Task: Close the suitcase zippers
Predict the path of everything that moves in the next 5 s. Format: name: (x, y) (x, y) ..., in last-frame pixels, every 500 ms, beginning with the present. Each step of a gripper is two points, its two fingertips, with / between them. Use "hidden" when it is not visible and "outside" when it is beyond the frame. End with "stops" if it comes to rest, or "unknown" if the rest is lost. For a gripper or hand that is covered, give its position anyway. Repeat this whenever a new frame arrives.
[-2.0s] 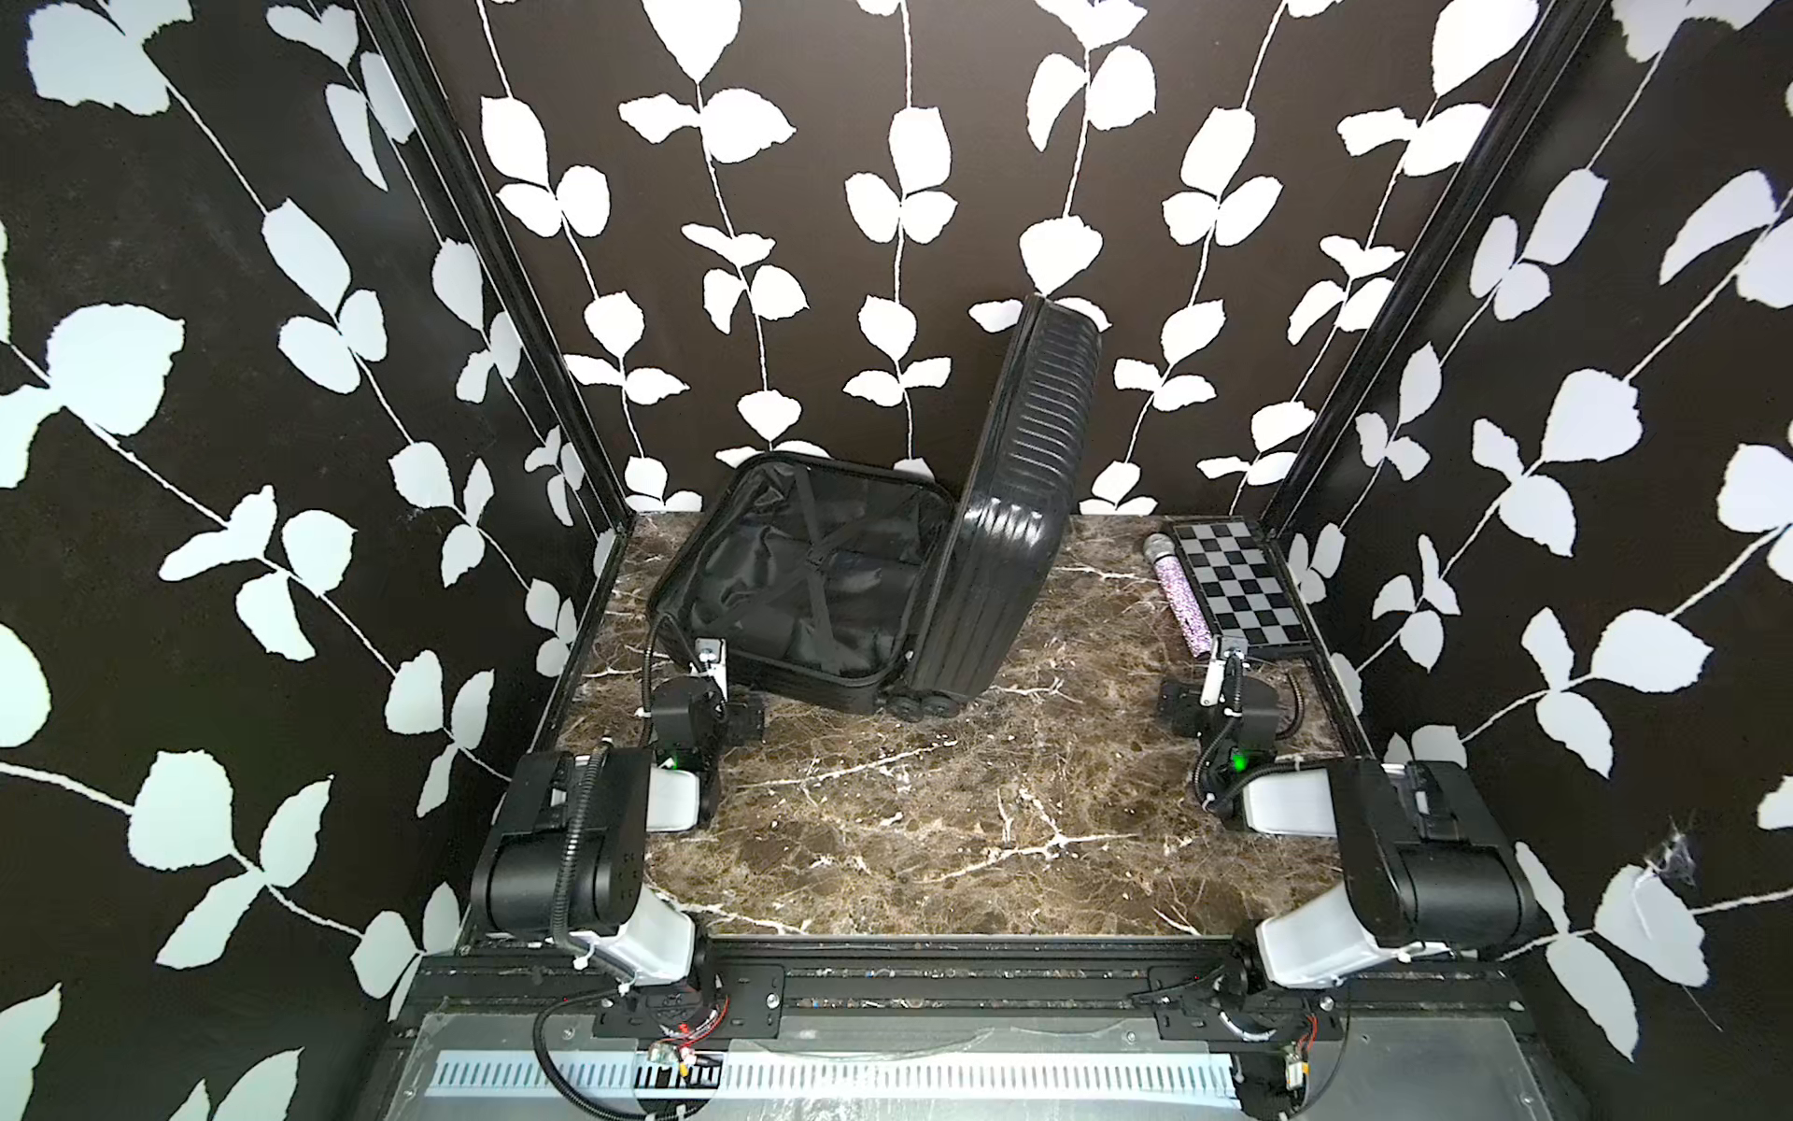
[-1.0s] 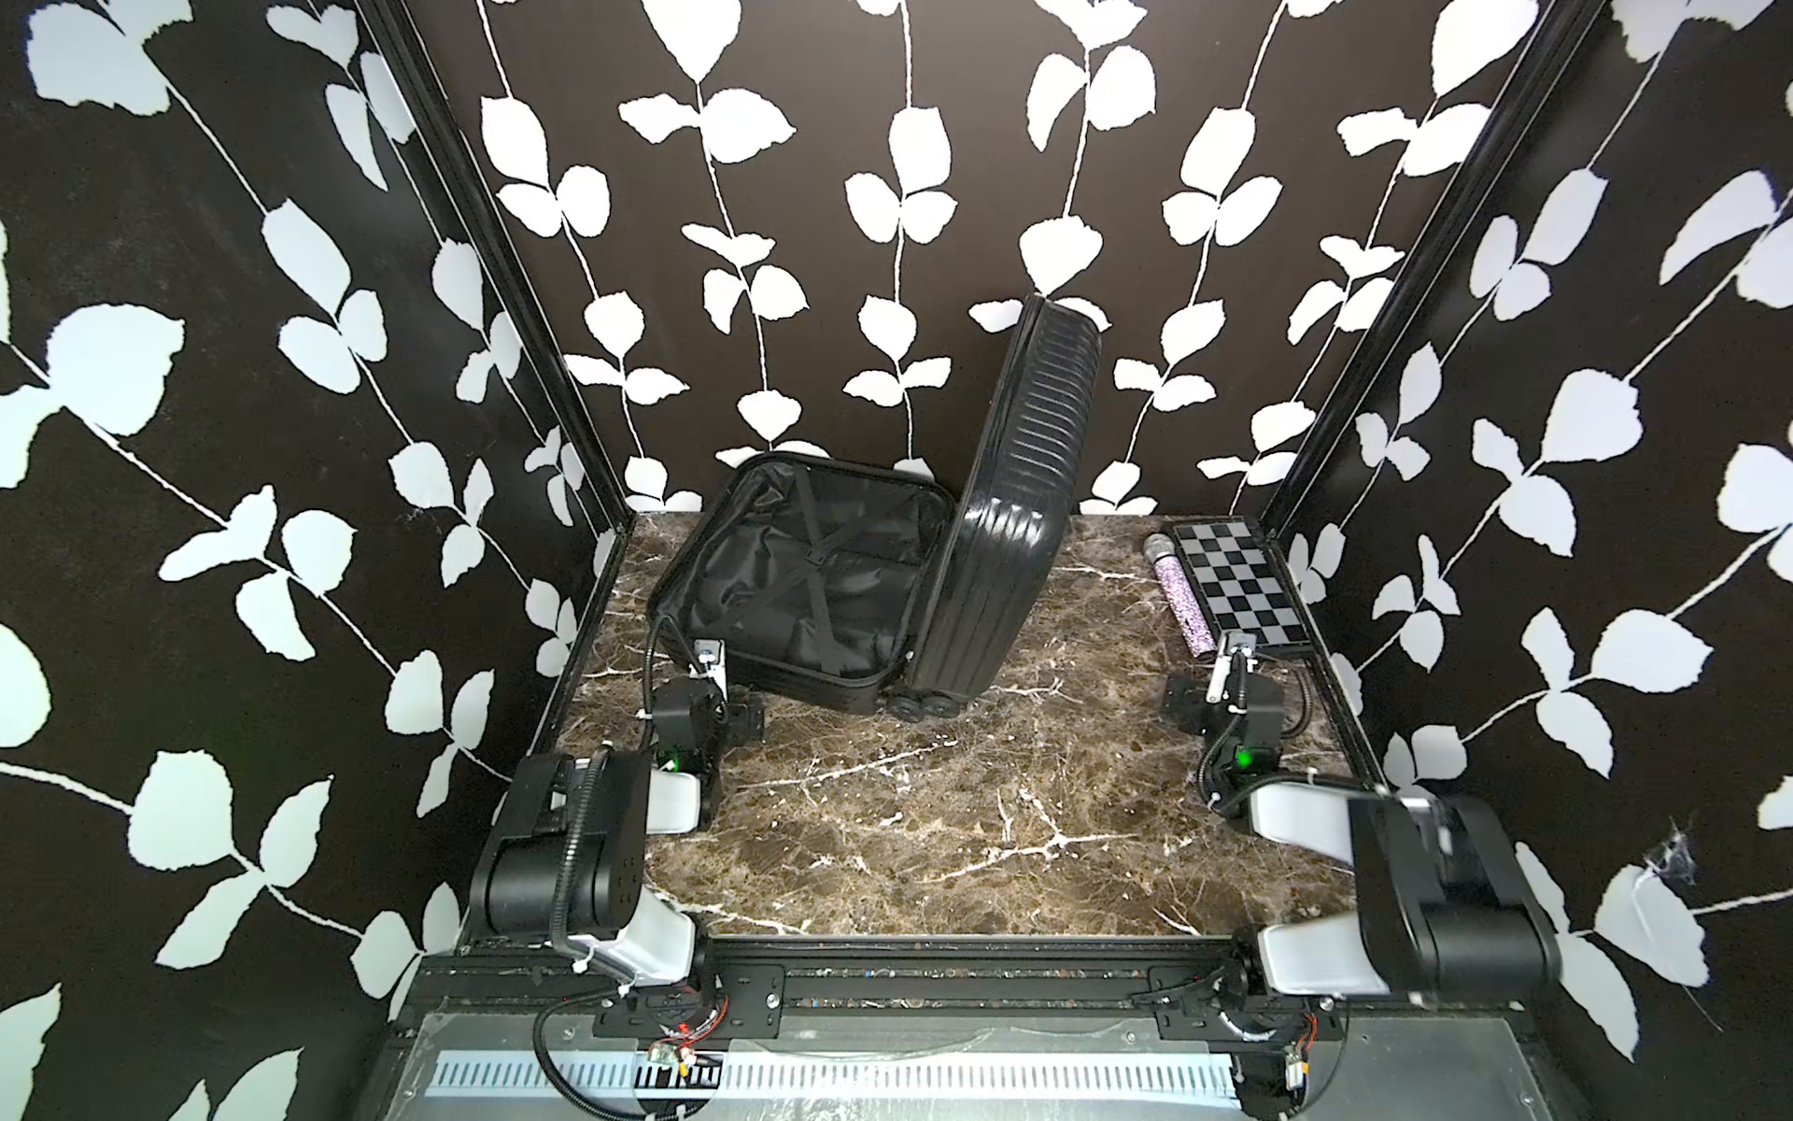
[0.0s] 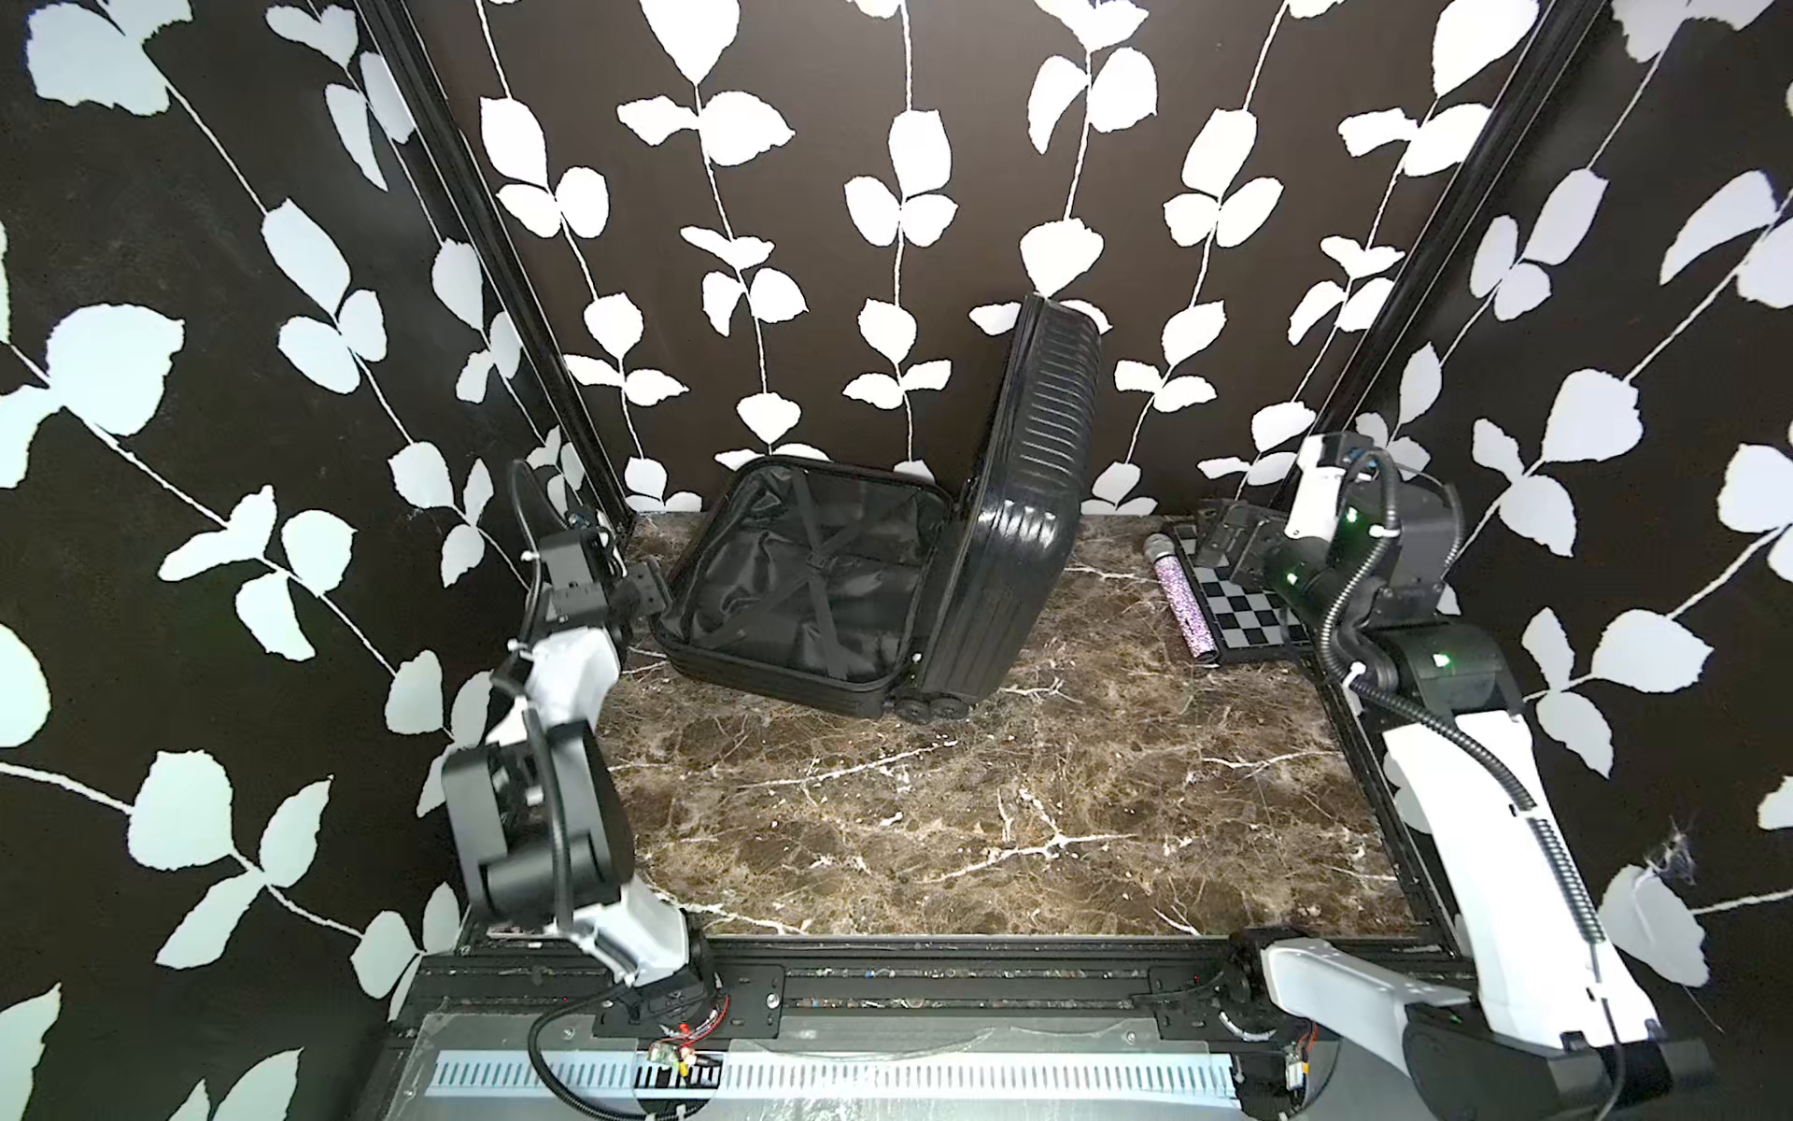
black hard-shell suitcase: (894, 560) (894, 560) (894, 560) (892, 571) (891, 583) (876, 582) (880, 569) (897, 582) (909, 603) (922, 625) (922, 624)
left gripper: (650, 575)/(664, 591) (656, 563)/(670, 580) (661, 563)/(675, 580) (648, 547)/(661, 566) (634, 529)/(646, 551) (690, 495)/(689, 524) (848, 507)/(838, 538) (929, 557)/(916, 584) (970, 605)/(954, 629) (1011, 653)/(992, 673) (1045, 699)/(1027, 720)
right gripper: (1202, 546)/(1216, 513) (1179, 555)/(1193, 521) (1179, 560)/(1193, 527) (1175, 574)/(1186, 542) (1170, 588)/(1179, 559) (1150, 618)/(1156, 594) (1101, 656)/(1105, 636) (1088, 669)/(1093, 650) (1091, 677)/(1097, 657) (1093, 684)/(1101, 664) (1113, 673)/(1121, 653)

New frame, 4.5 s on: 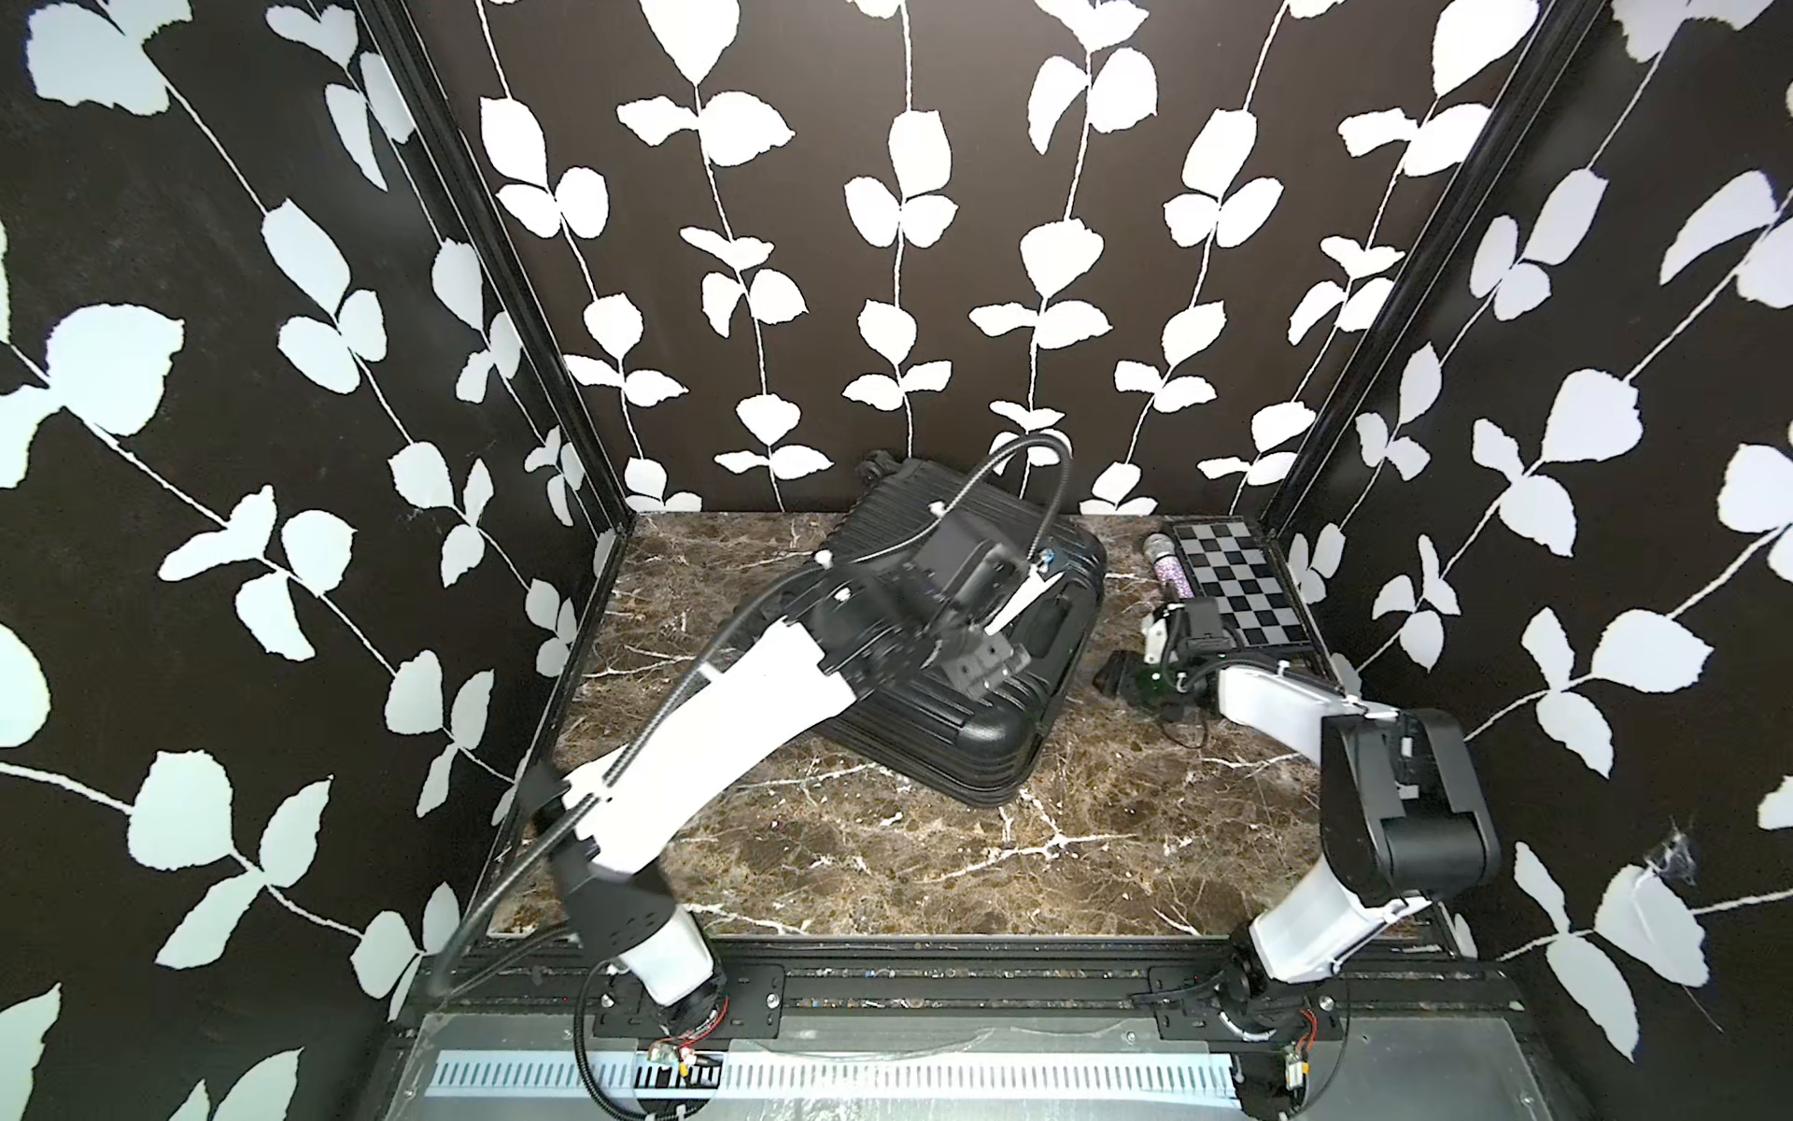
black hard-shell suitcase: (922, 625) (922, 624) (916, 619) (846, 578) (838, 580) (827, 580) (802, 580) (796, 580) (797, 581) (823, 599) (870, 627)
left gripper: (1009, 659)/(989, 678) (1048, 702)/(1030, 723) (1070, 741)/(1053, 764) (888, 720)/(874, 742) (881, 675)/(868, 697) (893, 635)/(881, 656) (857, 631)/(843, 651) (843, 625)/(829, 645) (787, 614)/(774, 634) (754, 602)/(744, 623) (760, 581)/(753, 605)
right gripper: (1095, 684)/(1104, 664) (1114, 672)/(1123, 653) (1132, 661)/(1140, 642) (1109, 659)/(1117, 639) (1033, 641)/(1037, 622) (990, 636)/(992, 616) (952, 656)/(952, 636) (952, 664)/(952, 645) (1030, 660)/(1030, 639) (1077, 683)/(1077, 661) (1084, 717)/(1084, 697)

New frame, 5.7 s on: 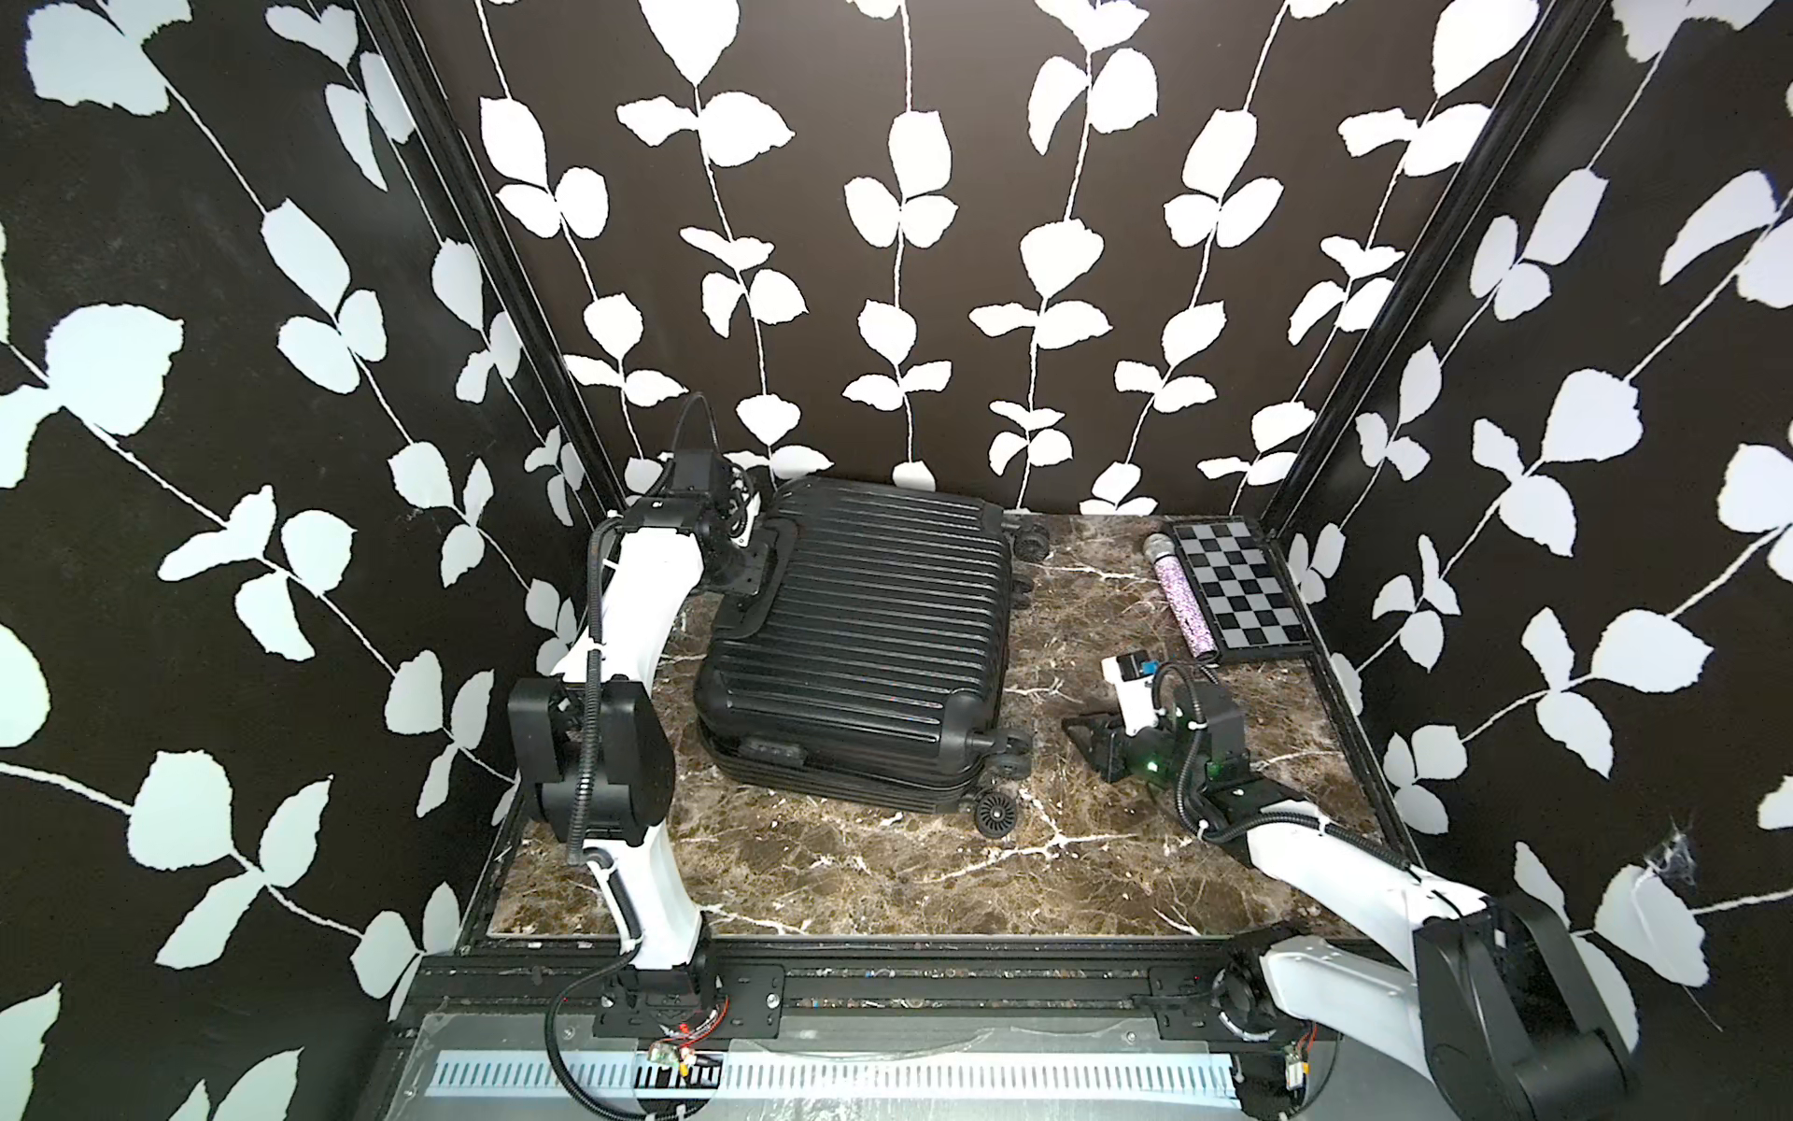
left gripper: (759, 558)/(751, 580) (755, 558)/(747, 580) (754, 558)/(745, 580) (754, 558)/(745, 580) (754, 558)/(745, 580) (754, 558)/(745, 580) (752, 560)/(745, 583) (744, 579)/(740, 601) (734, 599)/(735, 621) (740, 594)/(742, 617) (748, 581)/(748, 604)
right gripper: (1073, 743)/(1067, 723) (1041, 777)/(1043, 759) (1014, 792)/(1020, 777) (993, 791)/(999, 779) (986, 790)/(992, 779) (987, 792)/(993, 780) (995, 800)/(1001, 789) (1000, 800)/(1006, 789) (1015, 769)/(1021, 758) (1028, 757)/(1033, 746) (1024, 794)/(1030, 782)

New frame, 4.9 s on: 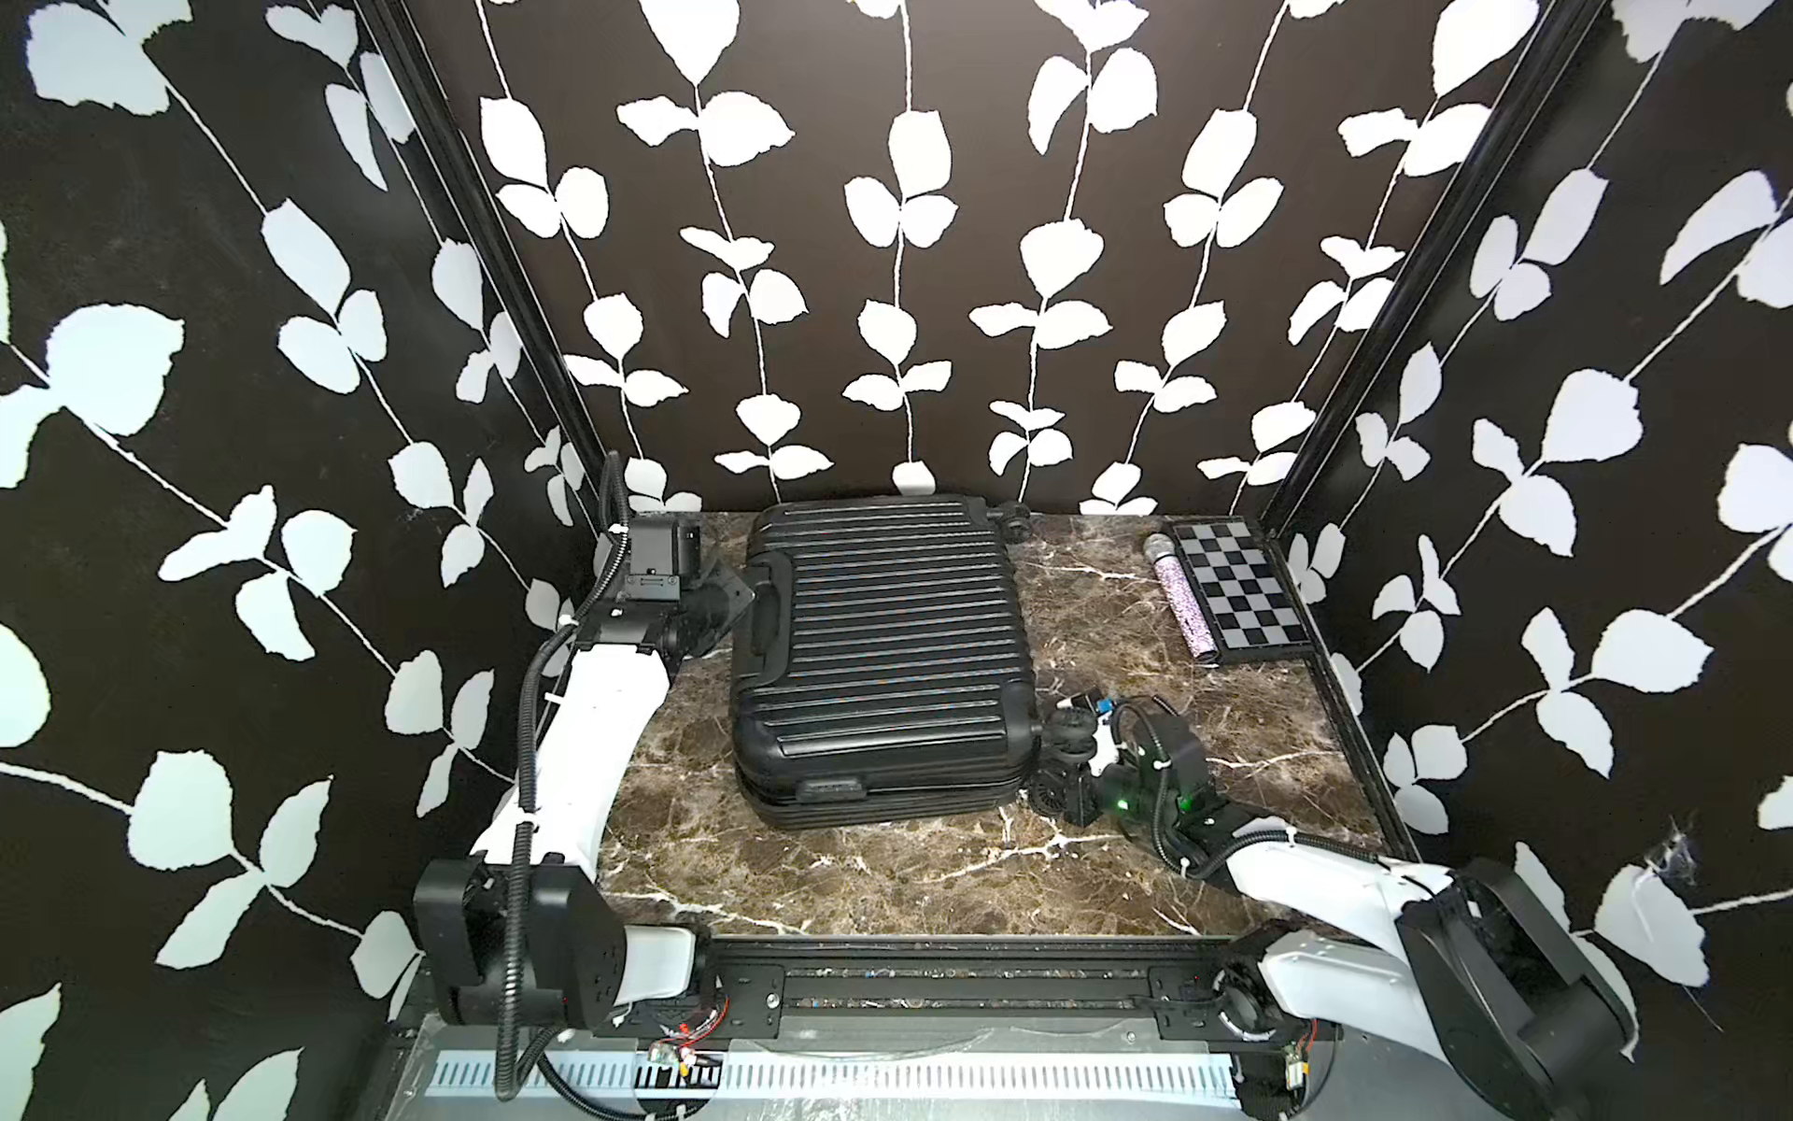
black hard-shell suitcase: (885, 659) (880, 659) (880, 659) (880, 658) (878, 653) (866, 635) (860, 626) stops
left gripper: (742, 583)/(742, 605) (771, 572)/(769, 597) (924, 663)/(904, 683) (982, 766)/(959, 771) (1012, 767)/(990, 773) (1038, 739)/(1018, 752) (1034, 721)/(1014, 735) (1028, 703)/(1009, 717) (1029, 684)/(1009, 699) (993, 652)/(976, 670) (805, 592)/(799, 614)
right gripper: (1025, 793)/(1031, 782) (1020, 796)/(1026, 785) (1020, 796)/(1025, 785) (1020, 795)/(1026, 784) (1021, 789)/(1026, 778) (1007, 777)/(1012, 766) (1000, 768)/(1006, 757) (988, 760)/(997, 752) stops

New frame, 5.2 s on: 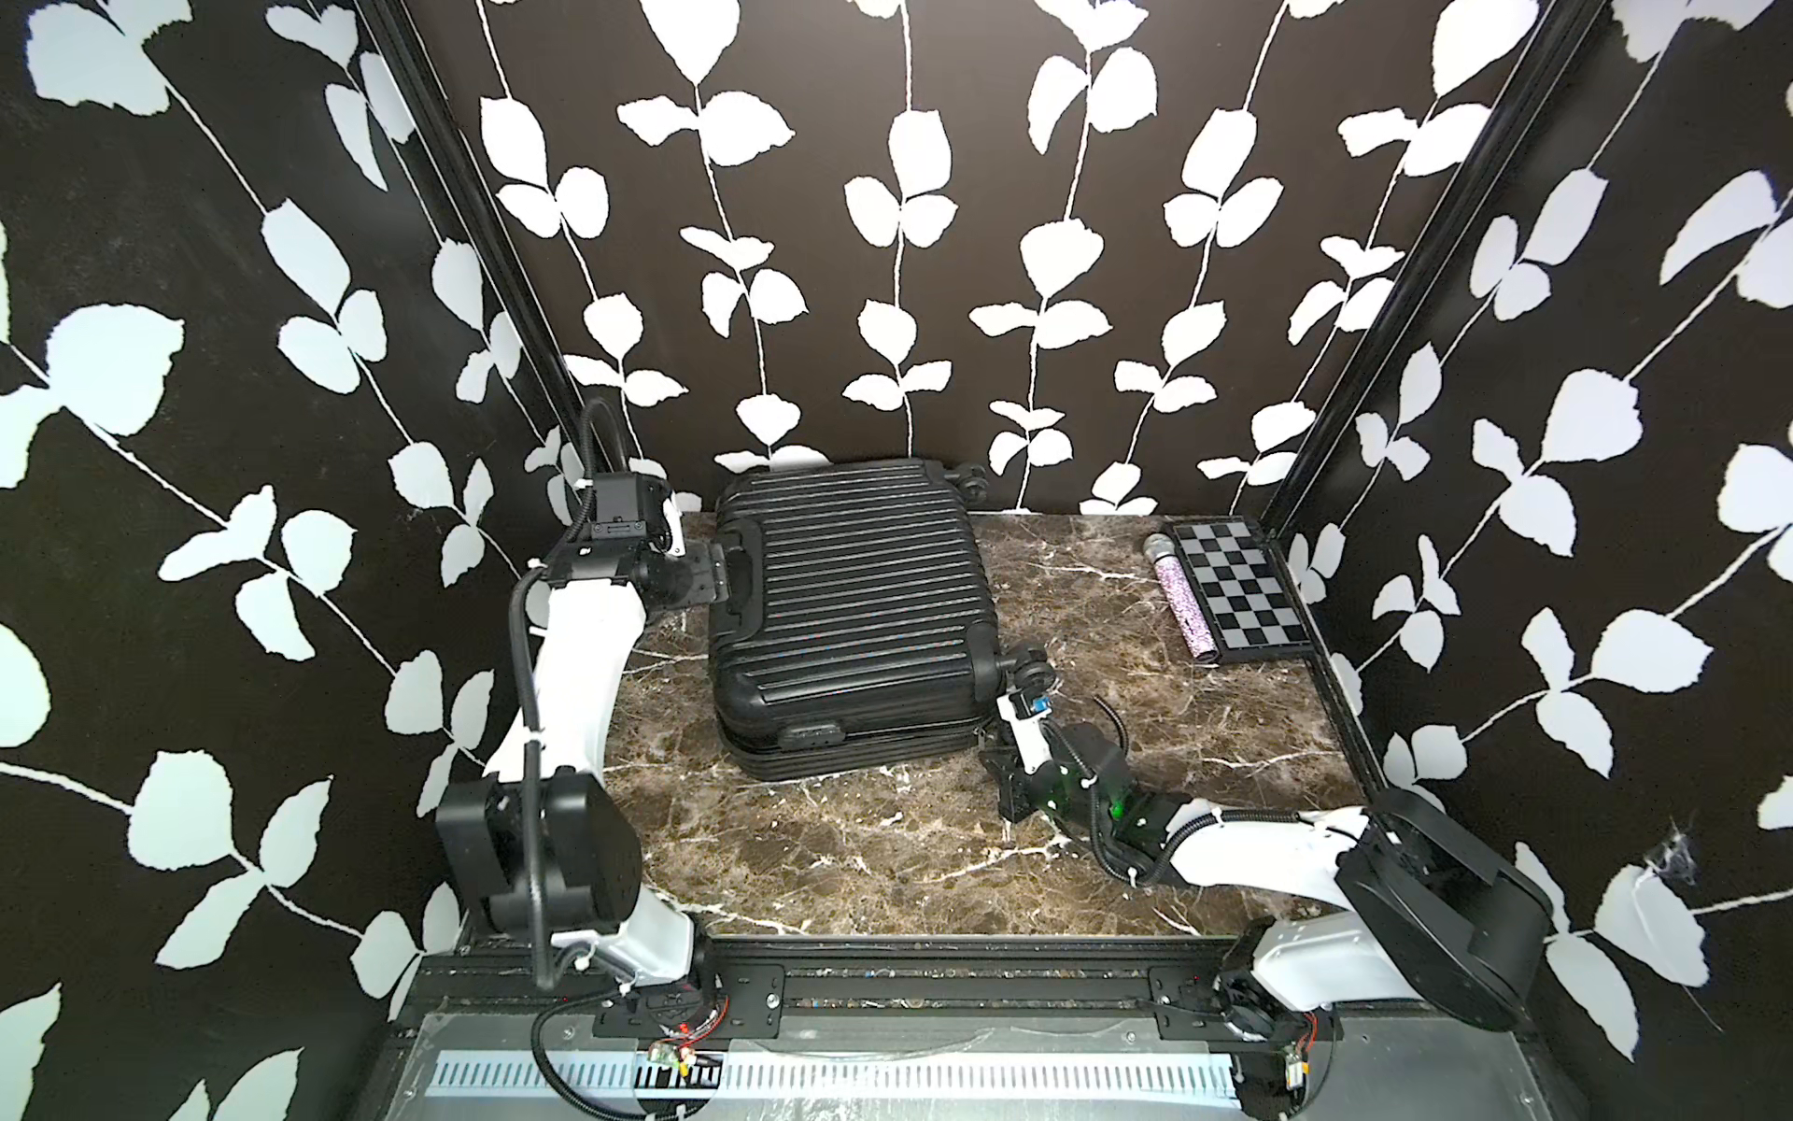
left gripper: (717, 563)/(717, 589) (724, 583)/(721, 605) (726, 583)/(723, 605) (726, 583)/(723, 605) (726, 583)/(723, 605) (726, 583)/(723, 605) (721, 588)/(720, 610) (726, 601)/(726, 623) (747, 611)/(744, 633) (779, 623)/(772, 644) (808, 640)/(799, 660)
right gripper: (981, 754)/(989, 745) (979, 754)/(988, 745) (978, 753)/(986, 744) (976, 750)/(985, 741) (974, 748)/(982, 740) (974, 747)/(982, 738) (977, 740)/(986, 735) (986, 736)/(994, 730) (980, 738)/(987, 733) (957, 751)/(962, 746) (913, 773)/(919, 768)

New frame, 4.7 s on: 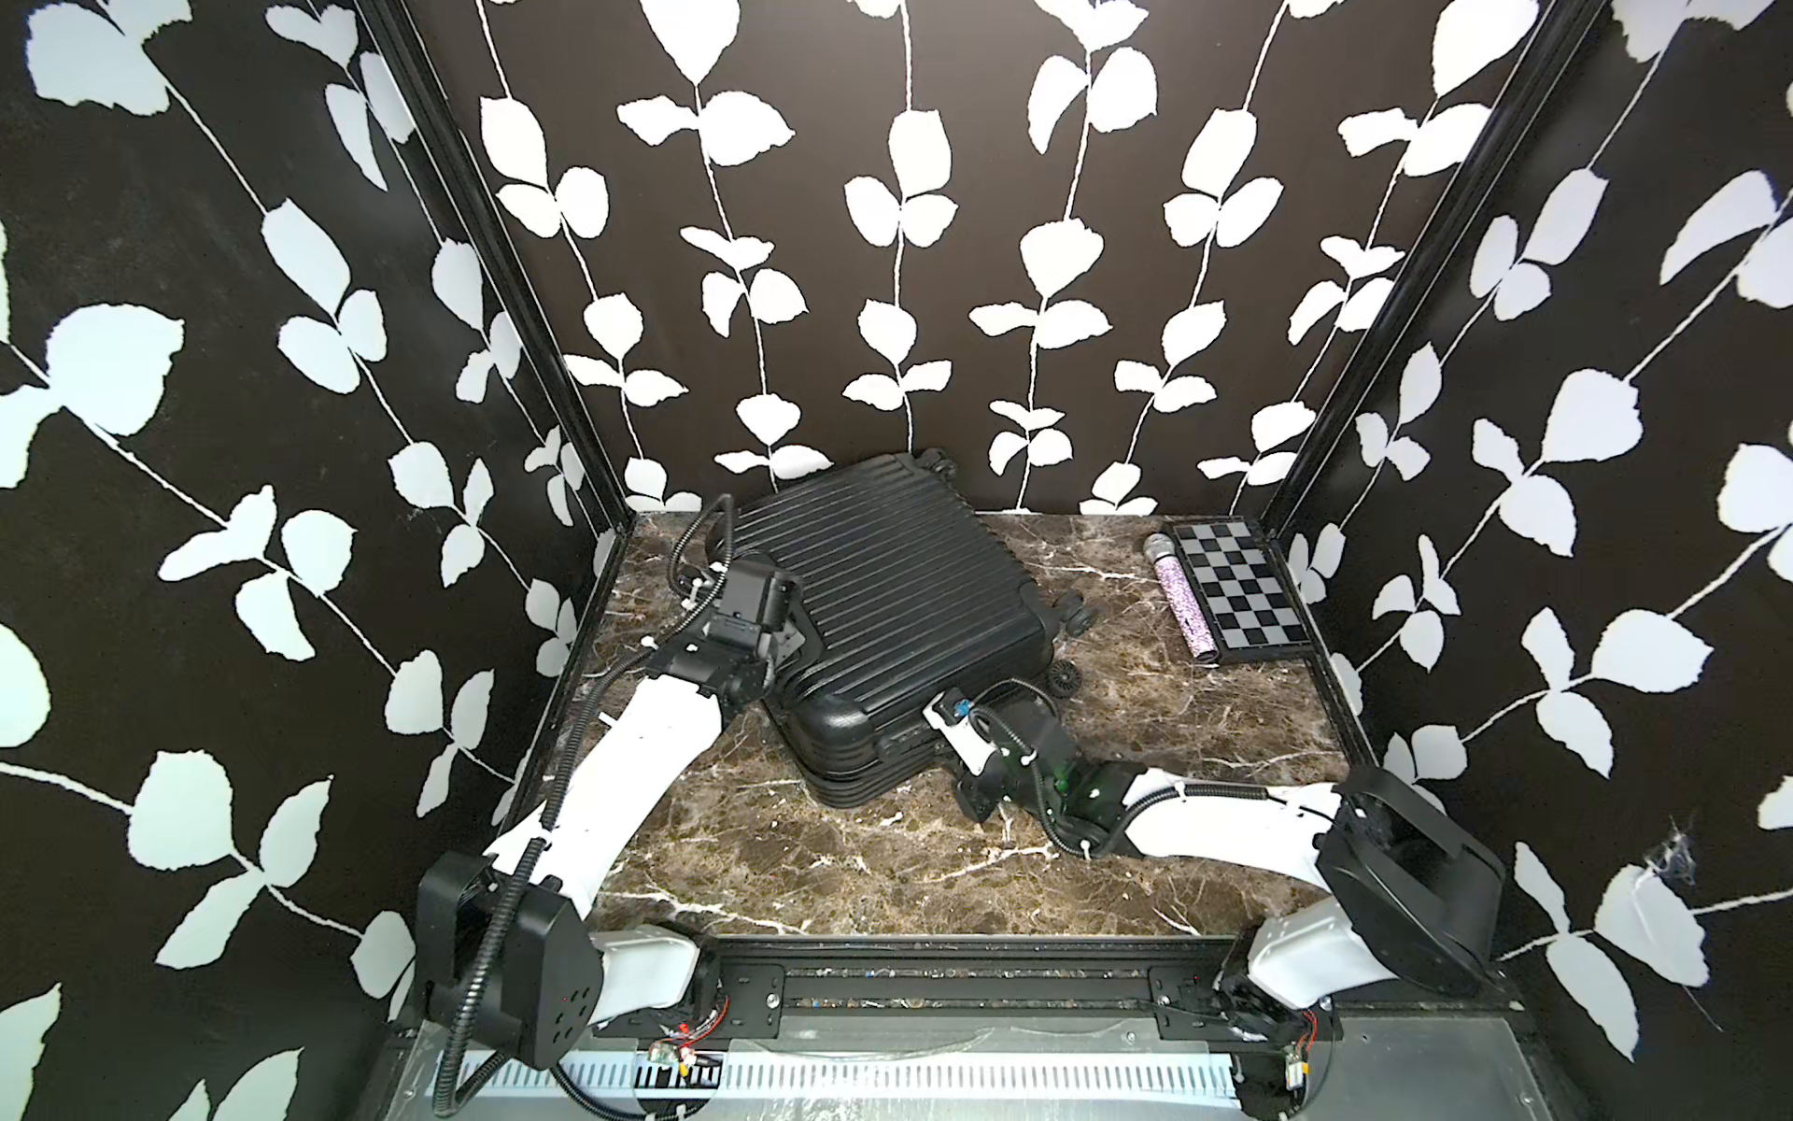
black hard-shell suitcase: (880, 622) (888, 614) (910, 608) (927, 600) (937, 590) (941, 586) (941, 586) (940, 587) (923, 595) (883, 608) (883, 608)
left gripper: (793, 631)/(784, 650) (815, 645)/(807, 664) (838, 650)/(826, 670) (857, 657)/(842, 674) (839, 620)/(821, 639) (811, 614)/(789, 623) (812, 623)/(789, 624) (824, 623)/(801, 619) (837, 646)/(815, 640) (851, 686)/(828, 686) (869, 684)/(846, 684)
right gripper: (941, 762)/(947, 757) (899, 779)/(905, 773) (874, 788)/(880, 782) (918, 782)/(924, 776) (957, 768)/(962, 762) (972, 762)/(978, 757) (972, 762)/(978, 757) (977, 763)/(982, 757) (1000, 761)/(1005, 756) (1020, 745)/(1025, 740) (1020, 745)/(1025, 740)

